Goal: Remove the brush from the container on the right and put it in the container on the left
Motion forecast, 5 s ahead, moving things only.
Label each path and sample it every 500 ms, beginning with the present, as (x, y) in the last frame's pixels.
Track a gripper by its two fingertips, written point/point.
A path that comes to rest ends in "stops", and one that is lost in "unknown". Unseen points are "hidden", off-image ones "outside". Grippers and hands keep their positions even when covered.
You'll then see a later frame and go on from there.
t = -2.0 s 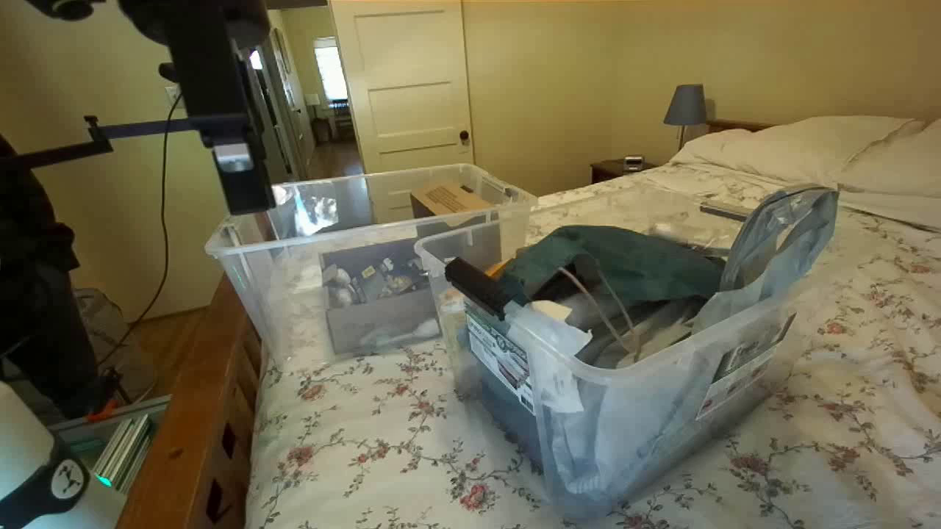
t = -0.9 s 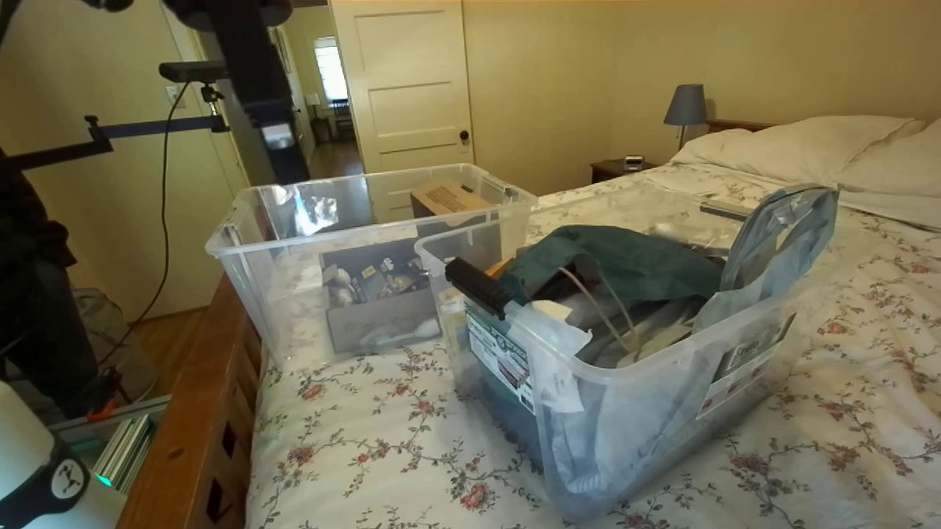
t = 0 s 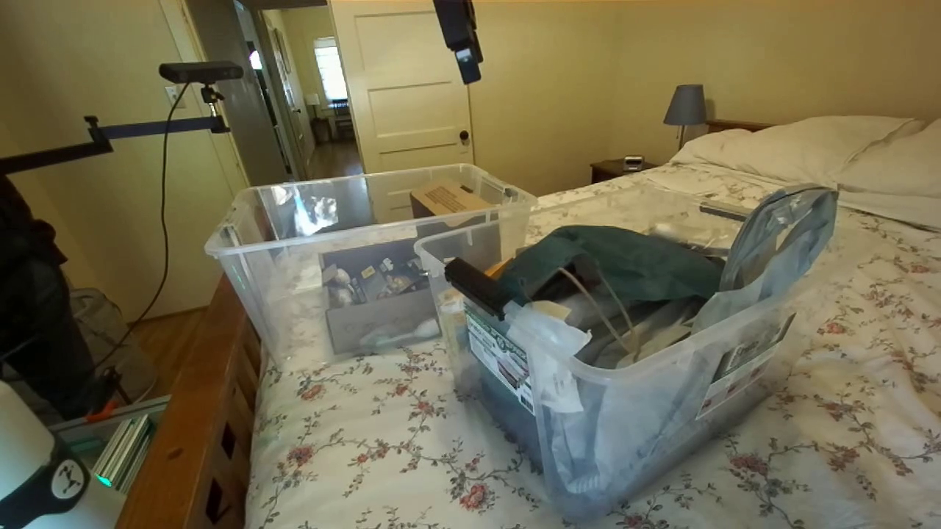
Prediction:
gripper: (475, 81)/(478, 64) (480, 84)/(491, 69) (493, 121)/(521, 109) (540, 165)/(580, 156) (545, 165)/(586, 156) (572, 186)/(610, 173) (612, 206)/(658, 191) (624, 196)/(672, 178) (642, 214)/(687, 189) (669, 241)/(723, 218) (653, 250)/(703, 231)

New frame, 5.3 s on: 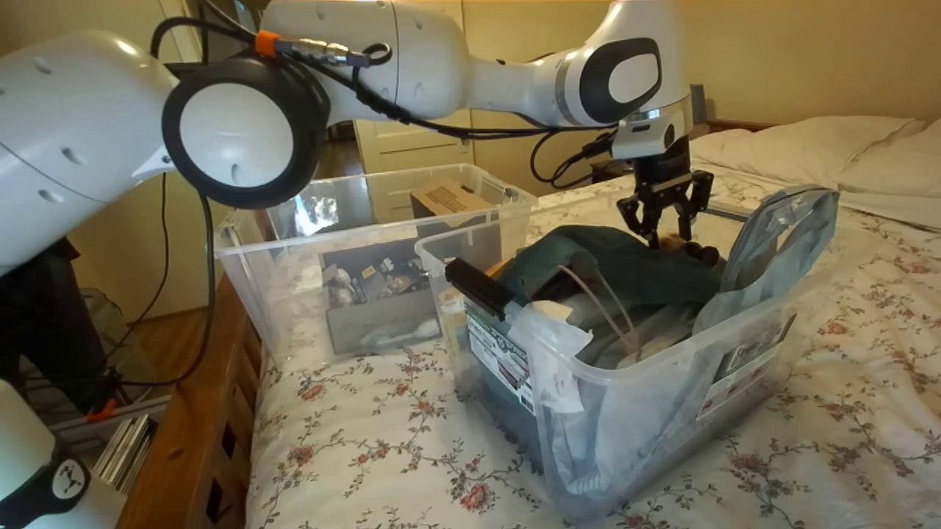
black-handled brush with white bristles: (685, 245) (685, 246) (685, 248) (683, 250) (693, 232) (707, 178) (690, 128) (678, 122) (679, 126) (613, 93) (604, 59)
gripper: (655, 250)/(685, 239) (655, 249)/(687, 237) (660, 258)/(714, 236) (667, 266)/(698, 250) (679, 256)/(701, 244) (700, 186)/(726, 173) (666, 132)/(691, 122) (661, 128)/(687, 120) (658, 131)/(685, 123) (606, 103)/(625, 93) (598, 70)/(617, 60)

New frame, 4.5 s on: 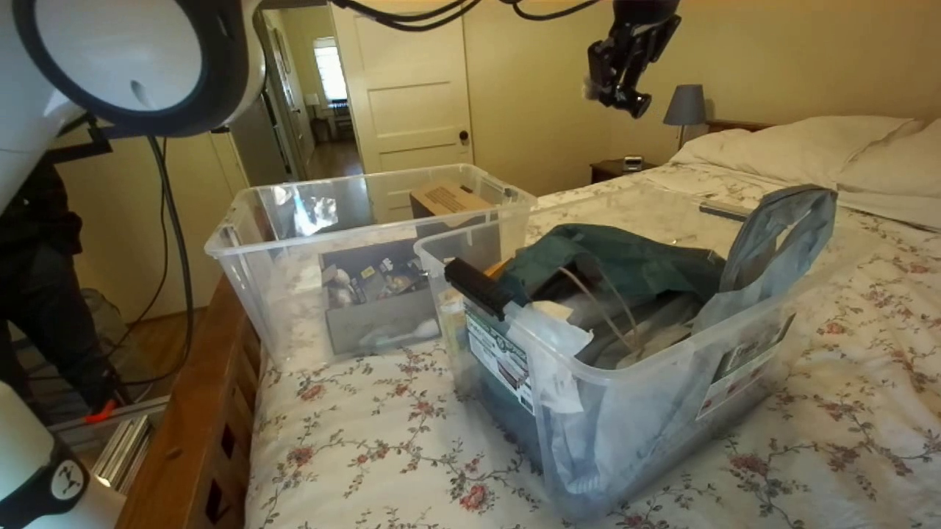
black-handled brush with white bristles: (613, 96) (605, 61) (579, 60) (552, 62) (511, 93) (440, 118) (424, 120) (370, 110) (315, 111) (342, 148) (379, 199)
gripper: (608, 105)/(627, 96) (600, 73)/(620, 62) (551, 60)/(572, 52) (537, 61)/(558, 54) (506, 104)/(523, 96) (435, 133)/(451, 122) (415, 133)/(432, 121) (381, 122)/(395, 110) (311, 126)/(322, 113) (341, 153)/(349, 142) (392, 214)/(400, 203)

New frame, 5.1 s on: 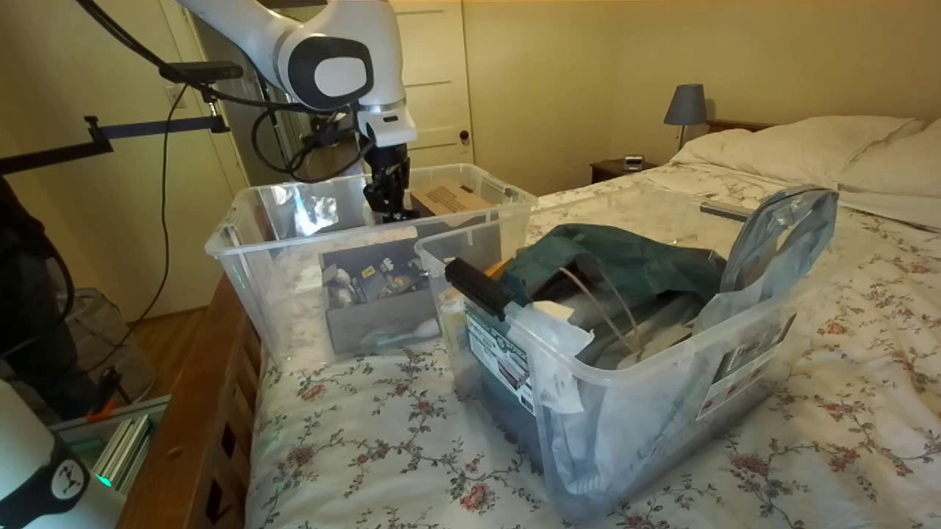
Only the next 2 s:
black-handled brush with white bristles: (388, 213) (377, 230) (375, 238) (378, 243) (381, 247)
gripper: (390, 224)/(399, 213) (369, 252)/(377, 241) (381, 244)/(385, 231) (397, 255)/(396, 243) (403, 257)/(401, 236)

